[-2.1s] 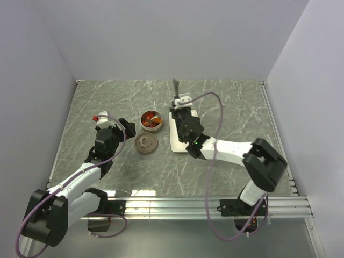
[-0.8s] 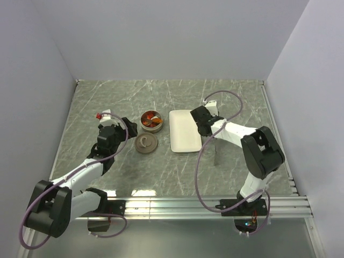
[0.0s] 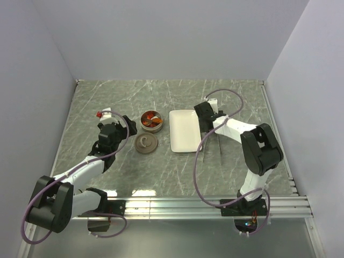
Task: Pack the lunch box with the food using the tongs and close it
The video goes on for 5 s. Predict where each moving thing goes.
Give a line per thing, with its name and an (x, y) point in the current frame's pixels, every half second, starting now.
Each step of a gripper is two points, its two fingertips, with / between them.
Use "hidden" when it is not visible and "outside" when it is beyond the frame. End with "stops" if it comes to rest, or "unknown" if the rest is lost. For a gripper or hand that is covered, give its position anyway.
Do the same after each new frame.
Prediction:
round brown lid: (146, 143) (146, 143) (146, 143) (146, 143) (144, 141) (143, 136) (147, 124) (154, 121) (155, 118) (153, 115) (151, 113)
robot's left gripper: (119, 127)/(134, 122) (126, 132)/(142, 128) (132, 138)/(147, 136) (139, 141)/(148, 140) (145, 141)/(145, 141) (141, 135)/(141, 135) (149, 120)/(149, 120) (153, 119)/(153, 119) (152, 117)/(152, 117) (150, 114)/(150, 114) (149, 110)/(149, 110)
robot's right gripper: (208, 128)/(220, 128) (213, 120)/(226, 122) (213, 121)/(226, 123) stops

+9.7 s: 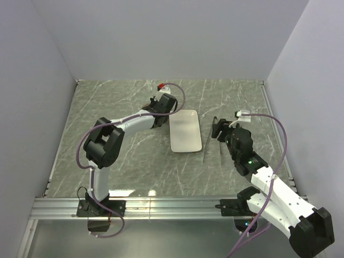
robot's left gripper: (152, 111)/(152, 111) (152, 111)/(152, 111) (150, 111)/(153, 112) (148, 110)/(155, 111) (145, 112)/(154, 114) (138, 110)/(150, 110) (108, 117)/(122, 112) (111, 123)/(126, 118) stops

